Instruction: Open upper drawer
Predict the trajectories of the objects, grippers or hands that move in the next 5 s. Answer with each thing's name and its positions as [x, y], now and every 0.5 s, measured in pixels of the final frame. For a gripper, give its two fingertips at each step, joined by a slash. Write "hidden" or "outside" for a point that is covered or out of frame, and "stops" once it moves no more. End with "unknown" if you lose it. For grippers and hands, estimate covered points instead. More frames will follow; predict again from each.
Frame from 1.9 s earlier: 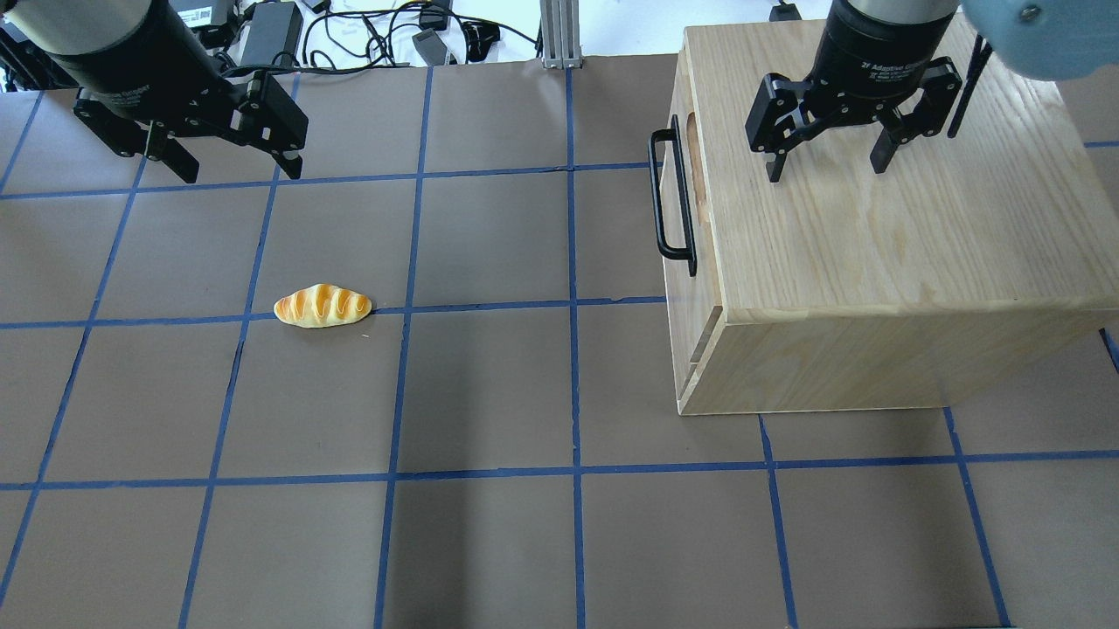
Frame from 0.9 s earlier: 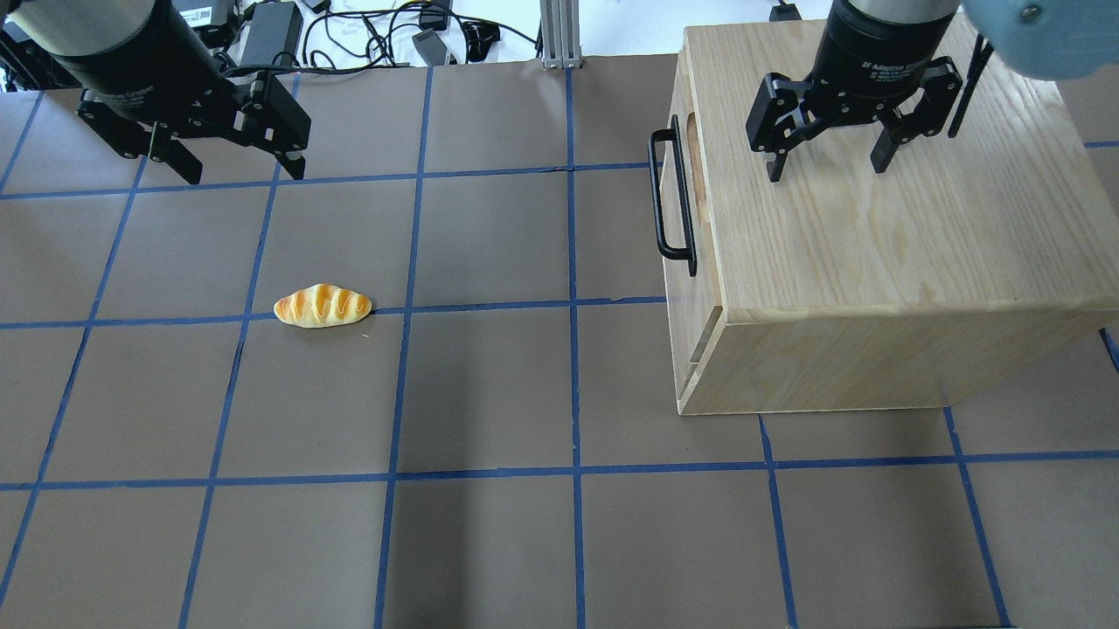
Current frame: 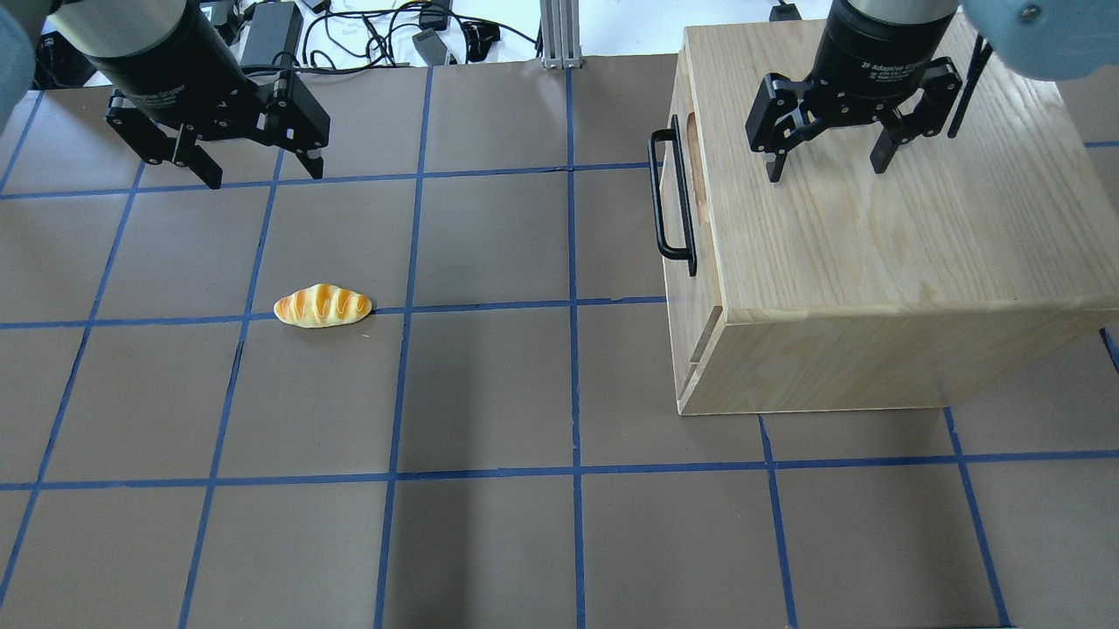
upper wooden drawer with black handle: [815, 203] [815, 203] [815, 203] [815, 203] [815, 203] [815, 203] [815, 203] [815, 203] [805, 203] [792, 204] [774, 204]
robot's left gripper: [224, 180]/[318, 171] [368, 170]/[450, 145] [519, 176]/[597, 144] [573, 200]/[649, 171] [582, 206]/[657, 178] [591, 213]/[663, 186] [597, 220]/[668, 195] [596, 224]/[667, 201] [585, 223]/[657, 204] [574, 228]/[646, 213] [555, 226]/[627, 213]

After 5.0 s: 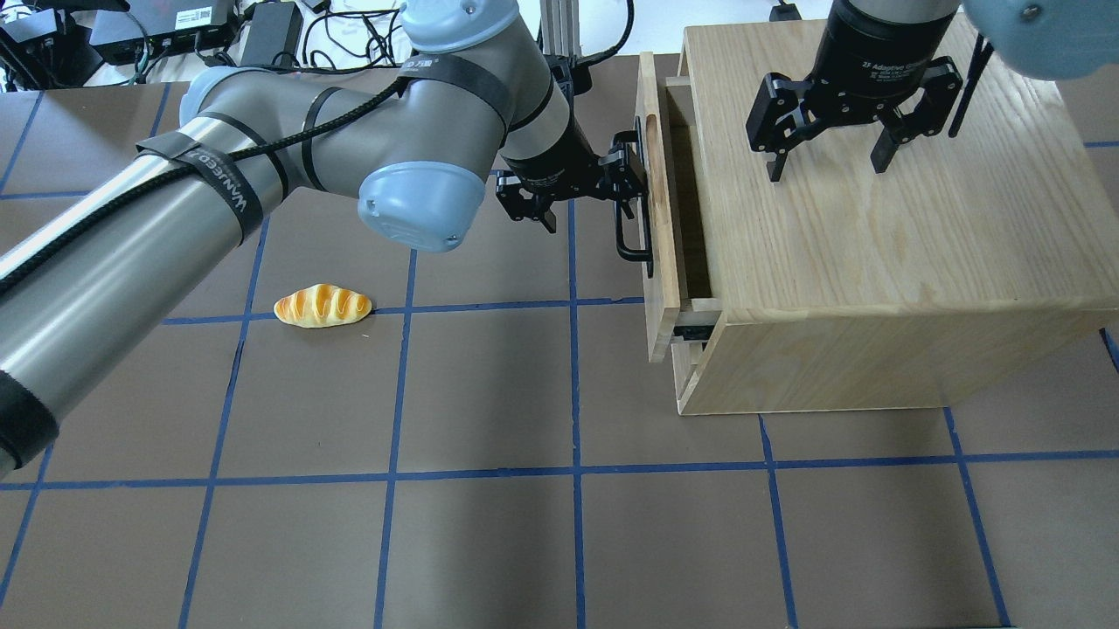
upper wooden drawer with black handle: [775, 204] [745, 205] [709, 206] [691, 207] [672, 208] [653, 208] [635, 209] [623, 210] [617, 210] stops
robot's left gripper: [556, 226]/[627, 213] [523, 220]/[594, 207] [486, 221]/[557, 208] [460, 219]/[531, 205] [450, 223]/[521, 209] [431, 225]/[501, 210] [409, 228]/[480, 213] [391, 230]/[463, 216] [379, 217]/[453, 202] [282, 186]/[365, 171] [217, 175]/[315, 169]

